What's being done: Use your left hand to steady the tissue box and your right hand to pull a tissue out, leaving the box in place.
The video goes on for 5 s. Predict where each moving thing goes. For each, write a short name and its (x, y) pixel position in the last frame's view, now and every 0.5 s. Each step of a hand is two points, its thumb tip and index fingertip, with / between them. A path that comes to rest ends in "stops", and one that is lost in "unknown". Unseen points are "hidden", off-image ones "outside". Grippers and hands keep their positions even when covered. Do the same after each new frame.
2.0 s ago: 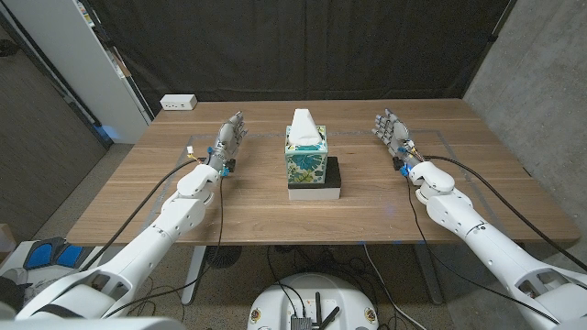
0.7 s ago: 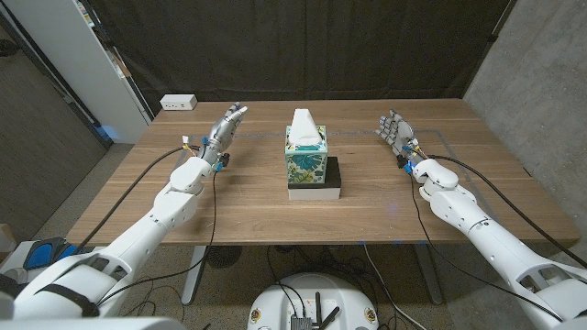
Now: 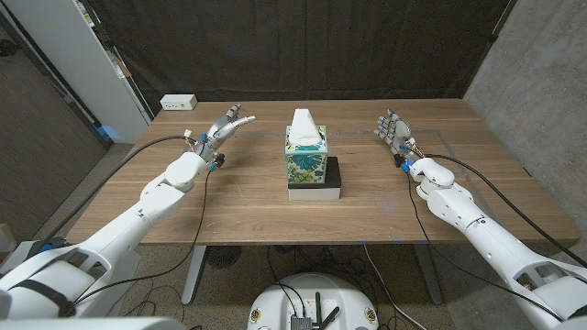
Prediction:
left robot hand: (255, 117)/(239, 105) (255, 120)/(239, 107) (255, 125)/(238, 110) (254, 131)/(238, 114) (255, 136)/(238, 118) (256, 140)/(241, 122) (258, 145)/(243, 125) (260, 150)/(244, 129) (260, 156)/(245, 134) (258, 161)/(246, 138) (257, 163)/(247, 138)

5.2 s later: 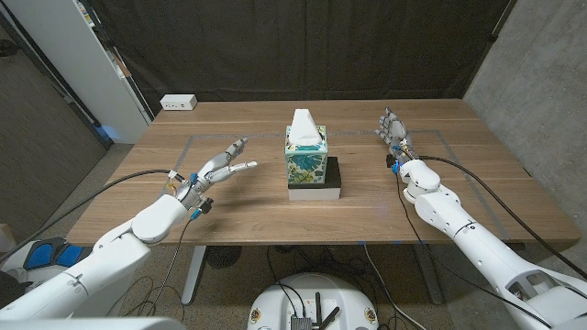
left robot hand: (257, 163)/(248, 138) (263, 163)/(256, 137) (268, 163)/(265, 136) (274, 162)/(273, 135) (280, 160)/(281, 134) (283, 160)/(287, 133) (288, 162)/(292, 135) (292, 164)/(294, 138) (292, 161)/(293, 138) (292, 160)/(292, 138) (291, 156)/(291, 133)

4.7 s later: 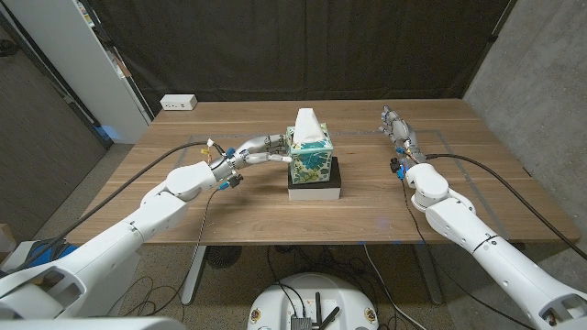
floral tissue box: (310, 153) (310, 147) (309, 140) (309, 134) stops
white tissue: (308, 126) (308, 119) (308, 111) (307, 104) stops
left robot hand: (292, 159)/(292, 138) (291, 153)/(291, 130) (289, 146)/(290, 123) (287, 139)/(288, 115) (285, 137)/(286, 113) stops
right robot hand: (386, 111)/(385, 106) (387, 113)/(386, 108) (387, 113)/(386, 109) (387, 114)/(386, 109) (387, 114)/(386, 109) (390, 115)/(388, 111) (396, 120)/(395, 115) (402, 125)/(402, 119) (409, 130)/(408, 124) (414, 135)/(413, 128) (416, 135)/(414, 129)

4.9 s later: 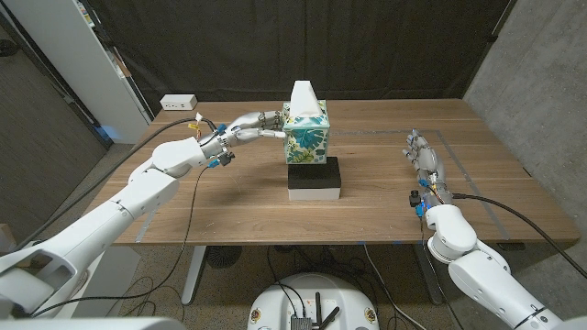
right robot hand: (415, 136)/(414, 129) (417, 133)/(415, 126) (419, 125)/(417, 117) (420, 113)/(417, 105) (420, 101)/(418, 93) (424, 92)/(420, 84) (428, 85)/(423, 78) (422, 79)/(418, 73) (410, 74)/(411, 71) (397, 77)/(406, 73) (386, 82)/(398, 71)

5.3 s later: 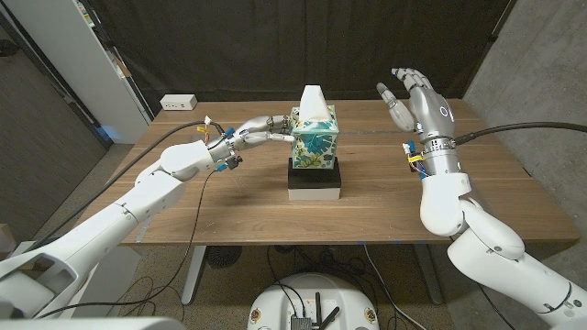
white tissue: (314, 105) (314, 103) (315, 102) (317, 102) (319, 103) (320, 103) (320, 103) (322, 104) stops
right robot hand: (379, 85)/(393, 71) (373, 88)/(387, 72) (366, 88)/(380, 71) (358, 84)/(370, 69) (349, 83)/(359, 68) (339, 83)/(347, 70) (330, 83)/(336, 72) (323, 87)/(328, 75) (322, 95)/(326, 80) (323, 99)/(327, 85) (326, 95)/(332, 87)

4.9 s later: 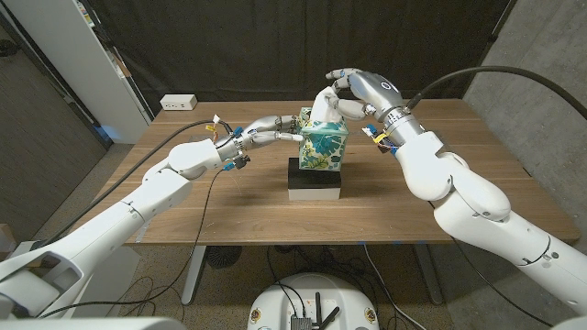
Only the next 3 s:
white tissue: (326, 105) (325, 102) (323, 96) (323, 91) (325, 86) (329, 80) (332, 71)
right robot hand: (326, 97)/(332, 89) (326, 86)/(334, 80) (324, 78)/(330, 71) (322, 69)/(327, 63) (323, 59)/(329, 53) (330, 45)/(337, 39) (337, 30)/(346, 24)

